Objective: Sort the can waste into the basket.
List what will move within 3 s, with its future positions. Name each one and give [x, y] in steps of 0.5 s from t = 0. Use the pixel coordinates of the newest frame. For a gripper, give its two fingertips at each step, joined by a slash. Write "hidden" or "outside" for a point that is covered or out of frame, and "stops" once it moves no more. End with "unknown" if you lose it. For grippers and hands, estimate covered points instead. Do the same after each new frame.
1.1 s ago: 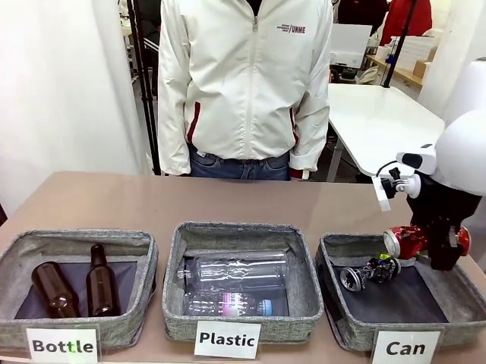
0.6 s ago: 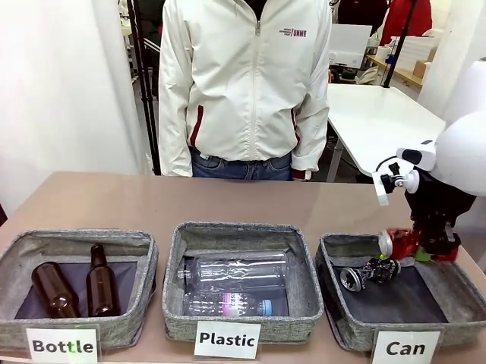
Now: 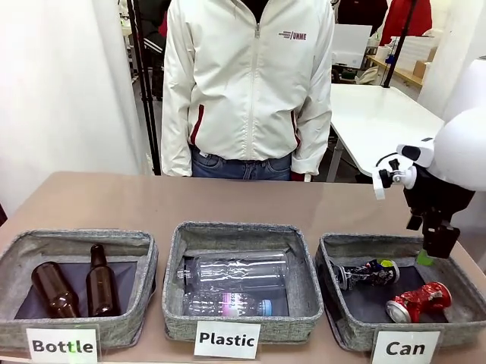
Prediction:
robot's right gripper: [412, 234]/[421, 264] [419, 224]/[408, 232] [419, 205]/[401, 182] [427, 172]/[419, 140] [425, 180]/[415, 149] stops

